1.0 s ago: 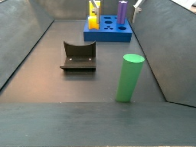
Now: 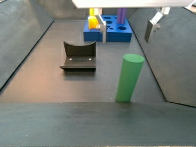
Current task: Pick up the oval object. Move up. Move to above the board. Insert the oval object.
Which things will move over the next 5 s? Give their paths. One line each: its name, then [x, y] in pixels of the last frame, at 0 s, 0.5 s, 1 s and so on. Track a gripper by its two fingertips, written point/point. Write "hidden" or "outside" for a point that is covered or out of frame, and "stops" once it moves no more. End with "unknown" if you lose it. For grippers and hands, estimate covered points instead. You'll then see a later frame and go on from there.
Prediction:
green oval peg: [129, 78] [129, 78] [129, 78] [128, 78] [128, 77] [128, 75] [134, 66] [146, 49] [145, 28] [129, 14] [119, 8]
gripper: [107, 42]/[144, 41] [110, 54]/[151, 57] [110, 63]/[148, 67] [122, 67]/[138, 69] [123, 67]/[140, 69] [123, 68]/[140, 69] [126, 52]/[145, 54] [138, 36]/[163, 38] [136, 6]/[160, 5] outside outside

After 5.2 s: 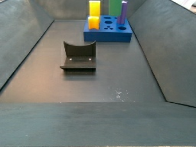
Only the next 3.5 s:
green oval peg: [115, 6] [111, 1] hidden hidden [108, 4] [108, 6] [109, 7] [108, 8]
gripper: outside outside outside outside outside outside outside [105, 0]/[112, 1]

